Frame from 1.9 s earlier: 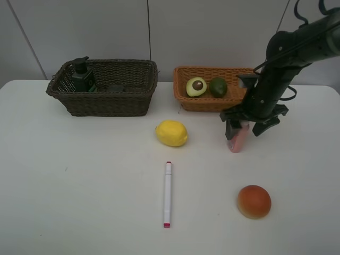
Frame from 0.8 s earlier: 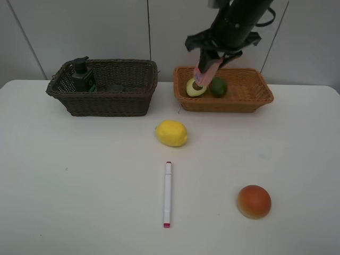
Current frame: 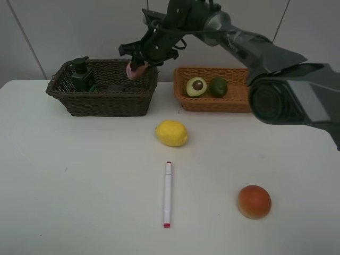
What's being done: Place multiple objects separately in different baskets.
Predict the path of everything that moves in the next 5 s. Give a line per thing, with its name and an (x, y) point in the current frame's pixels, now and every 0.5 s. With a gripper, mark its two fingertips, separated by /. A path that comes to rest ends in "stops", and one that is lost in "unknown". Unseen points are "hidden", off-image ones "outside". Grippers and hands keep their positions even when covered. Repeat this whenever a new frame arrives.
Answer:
pink bottle: (138, 69) (129, 91) (126, 94) stops
yellow lemon: (172, 133) (172, 133) (172, 133) (172, 133) (172, 133) (172, 133) (173, 133) (178, 113) (211, 93) (245, 80) (241, 83)
black robot gripper: (133, 70)/(148, 67) (127, 71)/(152, 68) (124, 54)/(156, 50) (148, 89)/(180, 78) (158, 116)/(187, 102) (163, 137)/(188, 120) (163, 146)/(186, 129) (167, 125)/(191, 109) (199, 100)/(224, 89) (238, 85)/(265, 81) (249, 95)/(281, 94)

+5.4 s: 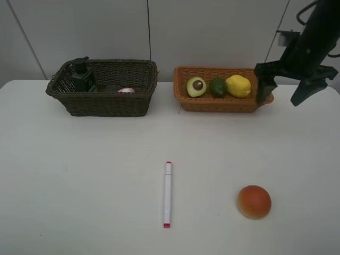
orange-red peach: (254, 202) (254, 202) (254, 202) (257, 202) (258, 183) (250, 130) (240, 79) (236, 94) stops
black robot gripper: (259, 103)/(295, 105) (239, 178)/(277, 173) (241, 200)/(279, 195) (240, 209)/(276, 204) (242, 190)/(275, 183) (235, 136)/(265, 131) (228, 81)/(253, 79) (226, 82)/(259, 82) (229, 96)/(273, 100) (177, 167)/(224, 164) (151, 182)/(195, 179)

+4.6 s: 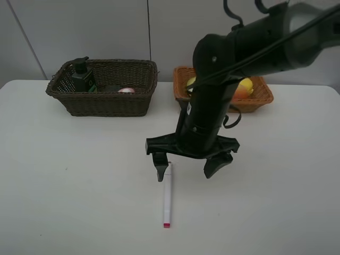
white marker with red ends: (168, 194) (168, 194) (169, 189) (153, 116) (137, 49) (127, 70) (124, 84) stops
black robot gripper: (160, 181)/(208, 177) (148, 183)/(190, 180) (164, 182)/(177, 180) (149, 112)/(160, 111) (134, 47)/(144, 48) (125, 56)/(144, 53) (179, 41)/(211, 37) (253, 49)/(294, 49) (293, 66)/(339, 69) outside outside

